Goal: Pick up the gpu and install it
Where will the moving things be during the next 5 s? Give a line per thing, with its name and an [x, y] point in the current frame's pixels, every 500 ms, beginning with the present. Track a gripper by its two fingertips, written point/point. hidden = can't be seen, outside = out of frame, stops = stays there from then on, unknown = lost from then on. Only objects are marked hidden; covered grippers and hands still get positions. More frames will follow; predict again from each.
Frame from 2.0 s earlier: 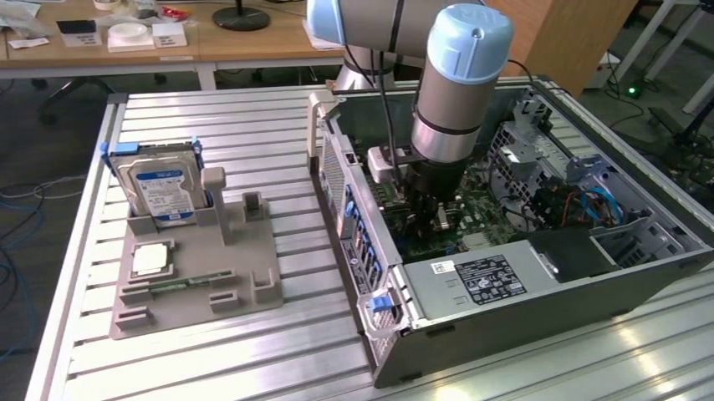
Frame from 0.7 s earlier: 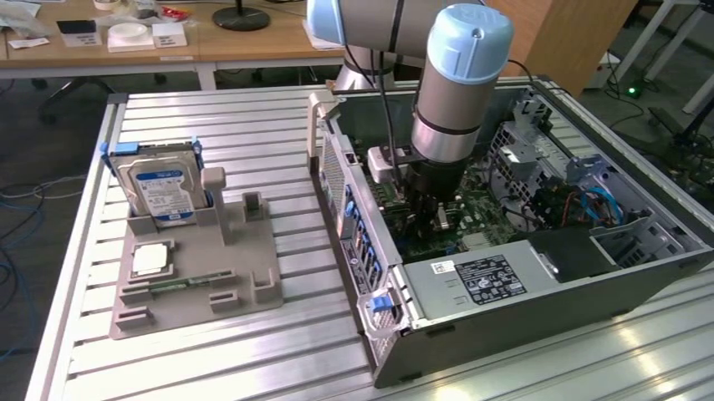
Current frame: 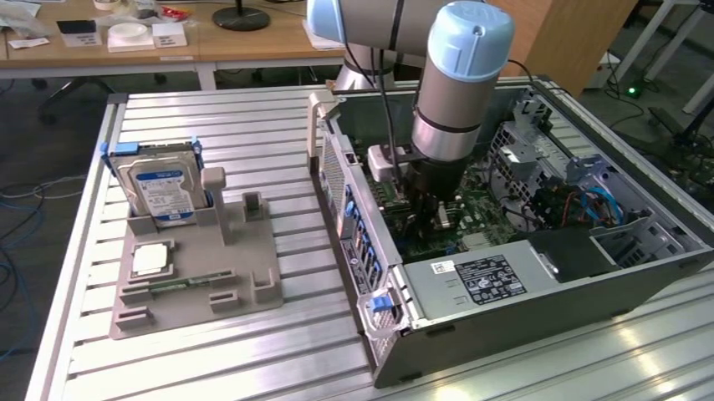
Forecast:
gripper: [413, 228]/[419, 241] [416, 220]/[422, 233] [419, 213]/[425, 227] [421, 207]/[428, 221] [423, 203]/[429, 217] [424, 205]/[428, 215] [426, 210]/[426, 210] stops

